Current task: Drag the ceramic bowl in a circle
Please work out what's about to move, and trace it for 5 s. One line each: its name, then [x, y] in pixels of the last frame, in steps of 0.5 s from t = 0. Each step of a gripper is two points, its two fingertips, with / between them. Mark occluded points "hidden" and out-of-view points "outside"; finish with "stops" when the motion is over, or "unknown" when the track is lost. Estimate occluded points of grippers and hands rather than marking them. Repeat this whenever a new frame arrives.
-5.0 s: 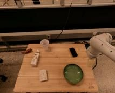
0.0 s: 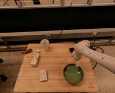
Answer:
green ceramic bowl: [73, 74] [73, 73] [72, 73] [72, 72] [72, 71] [71, 70] [71, 70] [70, 69] [70, 68] [69, 67] [69, 67]
robot's right gripper: [76, 66]/[70, 56] [76, 67]/[69, 57] [76, 67]/[68, 57] [75, 66]/[68, 58] [73, 65]/[68, 59] [66, 63]/[65, 62] [61, 62]/[61, 62] [62, 62]/[62, 61] stops

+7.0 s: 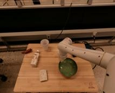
green ceramic bowl: [68, 68] [68, 68] [68, 73] [72, 73] [74, 70] [70, 69] [64, 71] [70, 74] [79, 73] [79, 70] [70, 68]
robot's right gripper: [61, 61]/[60, 61] [60, 62]/[59, 62] [60, 67]/[59, 66] [66, 66]/[66, 65] [67, 62]/[67, 61] [61, 61]/[60, 61] [56, 66]/[55, 66] [62, 69]/[61, 69] [72, 67]/[72, 66] [72, 63]/[71, 62] [62, 62]/[61, 62]

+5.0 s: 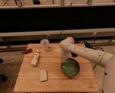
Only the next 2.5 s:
green ceramic bowl: [70, 68] [68, 71] [72, 77] [77, 76] [77, 71] [75, 68]
robot's right gripper: [62, 62]/[61, 62] [59, 66]/[58, 66] [63, 72]/[62, 71] [69, 70]/[68, 70] [69, 64]/[68, 64] [63, 63]/[63, 62]

